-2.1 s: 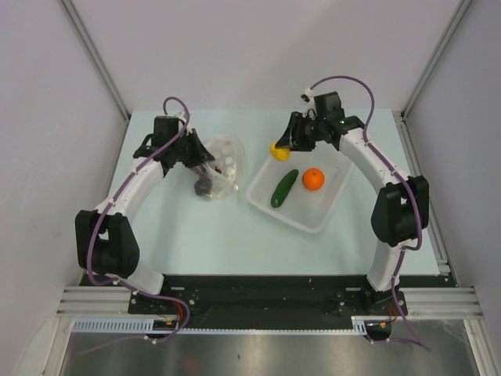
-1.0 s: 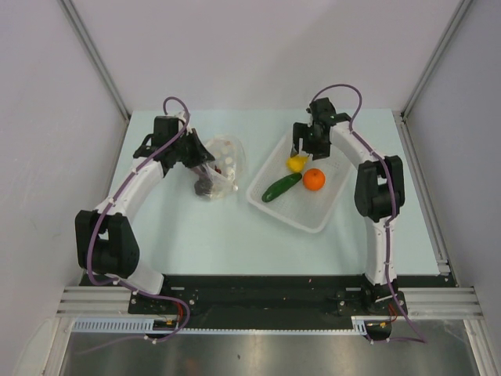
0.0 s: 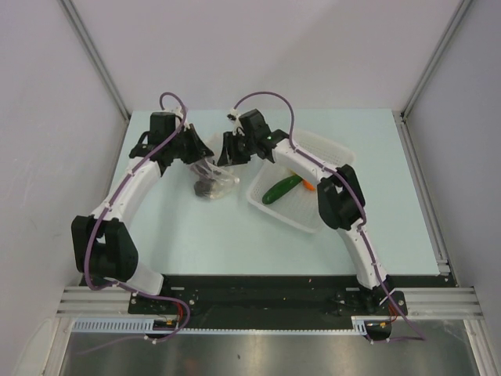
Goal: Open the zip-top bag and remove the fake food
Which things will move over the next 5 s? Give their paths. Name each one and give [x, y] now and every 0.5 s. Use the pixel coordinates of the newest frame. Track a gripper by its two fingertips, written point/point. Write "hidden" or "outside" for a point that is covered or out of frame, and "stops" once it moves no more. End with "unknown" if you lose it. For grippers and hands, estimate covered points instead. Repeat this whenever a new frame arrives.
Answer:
bunch of red grapes: [205, 172] [203, 173] [201, 174] [199, 174] [200, 173] [209, 170] [221, 159] [249, 141] [290, 164] [290, 198] [295, 198]
robot's left gripper: [212, 153]/[212, 153] [217, 154]/[217, 154] [221, 156]/[221, 156] [220, 159]/[220, 159] [220, 158]/[220, 158] [213, 155]/[213, 155] [208, 159]/[208, 159] stops
robot's right gripper: [219, 164]/[225, 164] [213, 169]/[223, 170] [208, 171]/[219, 174] [206, 179]/[213, 180] [214, 174]/[215, 174] [217, 159]/[218, 159] [223, 144]/[224, 144] [245, 114]/[246, 114] [301, 153]/[302, 153] [294, 180]/[309, 182] [254, 148]/[273, 147]

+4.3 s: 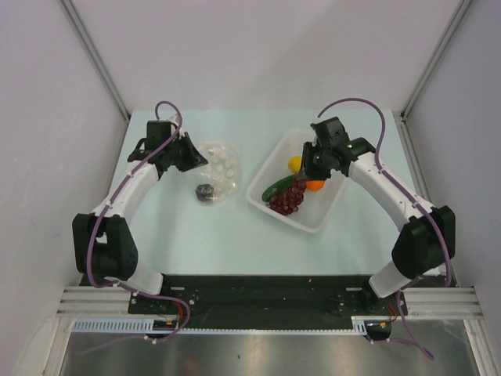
robot's left gripper: [206, 162]/[206, 162] [207, 162]/[207, 162] [208, 161]/[208, 161] [216, 159]/[216, 159] [219, 161]/[225, 159] [183, 167]/[183, 167] [188, 187]/[188, 187] [191, 183]/[191, 183] [205, 187]/[205, 187] [197, 185]/[198, 184] [199, 196]/[199, 196]
robot's right gripper: [298, 178]/[305, 179] [278, 160]/[298, 160] [222, 156]/[229, 156] [215, 172]/[219, 172] [213, 182]/[220, 184] [216, 183]/[225, 185] [211, 185]/[222, 188] [209, 183]/[221, 186] [206, 185]/[219, 189] [204, 187]/[218, 191] [204, 190]/[219, 195]

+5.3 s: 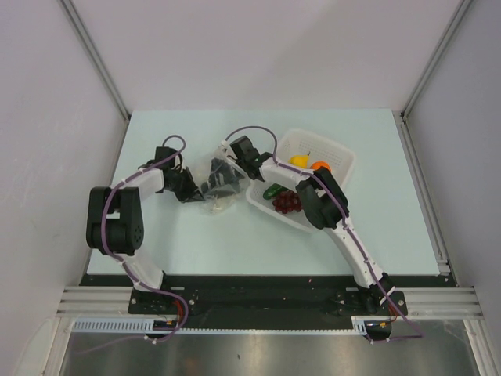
clear zip-top bag: [221, 179] [220, 179] [222, 178] [225, 177] [225, 176] [225, 172] [227, 166] [231, 168] [229, 172] stops
dark round fruit: [209, 189] [208, 190] [210, 191] [213, 193] [214, 194] [216, 186] [216, 177] [222, 179] [223, 184] [228, 177] [230, 161]
robot's left gripper: [204, 199]/[204, 199] [199, 194]/[199, 194] [201, 187]/[201, 187] [206, 188]/[206, 188] [190, 184]/[200, 178] [191, 203]/[206, 194] [197, 204]/[208, 197] [206, 173]/[221, 167] [215, 151]/[229, 144] [214, 158]/[214, 158] [216, 161]/[216, 161]
robot's right gripper: [204, 194]/[216, 197] [206, 190]/[219, 194] [206, 187]/[219, 190] [206, 189]/[216, 191] [209, 188]/[217, 189] [213, 179]/[221, 182] [212, 171]/[220, 174] [220, 171]/[229, 171] [217, 177]/[227, 176] [223, 172]/[232, 173] [217, 145]/[225, 147]

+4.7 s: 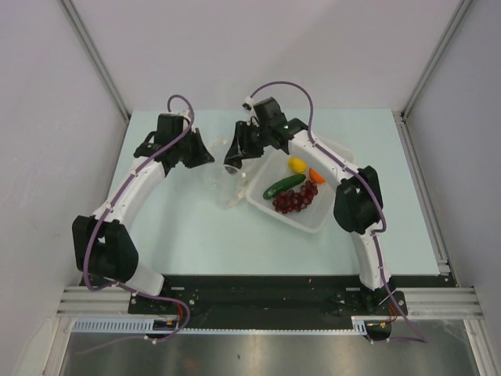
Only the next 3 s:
clear zip-top bag: [227, 172] [226, 172] [210, 163] [202, 162] [200, 165] stops
dark round fruit: [233, 165] [227, 158] [286, 161] [323, 168] [325, 183] [323, 189] [323, 189]
robot's left gripper: [213, 159]/[213, 159] [212, 162]/[212, 162] [197, 140]/[197, 140] [203, 147]/[205, 146] [197, 144]/[213, 138] [203, 153]/[224, 147] [246, 192]/[263, 197]
robot's right gripper: [227, 158]/[236, 159] [213, 140]/[222, 143] [285, 148]/[295, 150] [321, 162]/[331, 164] [320, 174]/[333, 175] [306, 177]/[332, 177] [303, 190]/[328, 196]

